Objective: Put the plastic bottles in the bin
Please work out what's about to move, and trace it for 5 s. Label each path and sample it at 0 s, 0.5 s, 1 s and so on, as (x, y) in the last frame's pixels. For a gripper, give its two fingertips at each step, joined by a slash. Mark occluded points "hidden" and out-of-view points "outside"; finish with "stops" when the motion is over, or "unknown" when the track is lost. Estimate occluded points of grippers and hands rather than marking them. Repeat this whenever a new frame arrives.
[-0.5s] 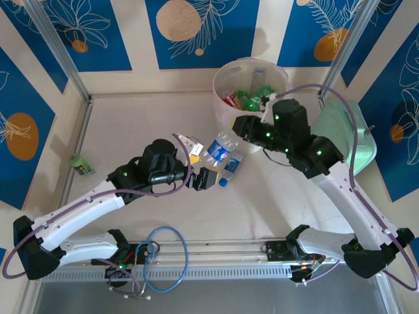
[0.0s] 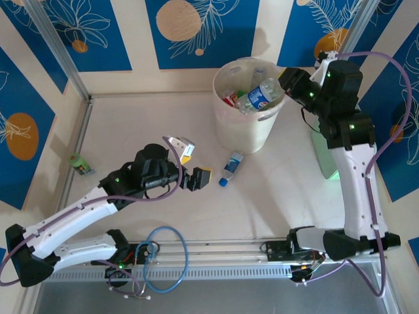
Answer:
clear Pepsi bottle: (260, 96) (251, 93) (243, 91) (236, 88) stops
blue-capped square bottle: (231, 167) (231, 167) (231, 167) (231, 167) (231, 167) (232, 167) (231, 167) (229, 167) (223, 157) (220, 154) (218, 156)
robot's left gripper: (191, 158)/(210, 171) (191, 162)/(209, 173) (192, 164)/(211, 175) (197, 166)/(217, 175) (214, 168)/(228, 177) (222, 169)/(236, 179) (224, 170)/(236, 179) (221, 174)/(231, 181) (217, 161)/(228, 171) (213, 161)/(223, 172) (209, 161)/(220, 173)
robot's right gripper: (283, 74)/(288, 78) (287, 61)/(291, 65) (260, 47)/(268, 55) (262, 61)/(272, 69) (279, 122)/(289, 128) (280, 150)/(290, 156) (283, 153)/(294, 161) (283, 154)/(295, 161) (268, 146)/(281, 155) (232, 131)/(247, 138) (222, 134)/(236, 139)

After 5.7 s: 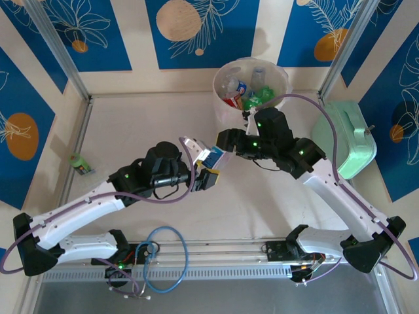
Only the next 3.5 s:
blue-capped square bottle: (215, 159) (232, 134) (249, 110) (261, 95) (267, 94) (272, 94) stops
robot's left gripper: (208, 161)/(219, 173) (206, 159)/(220, 173) (192, 153)/(212, 169) (175, 155)/(198, 166) (170, 154)/(194, 164) (160, 151)/(186, 156) (118, 134)/(146, 131) (104, 151)/(129, 147)
robot's right gripper: (217, 141)/(229, 145) (219, 141)/(227, 144) (241, 117)/(249, 121) (272, 71)/(279, 77) (270, 65)/(283, 73) (272, 70)/(291, 78) (290, 147)/(312, 159) (287, 167)/(311, 173)

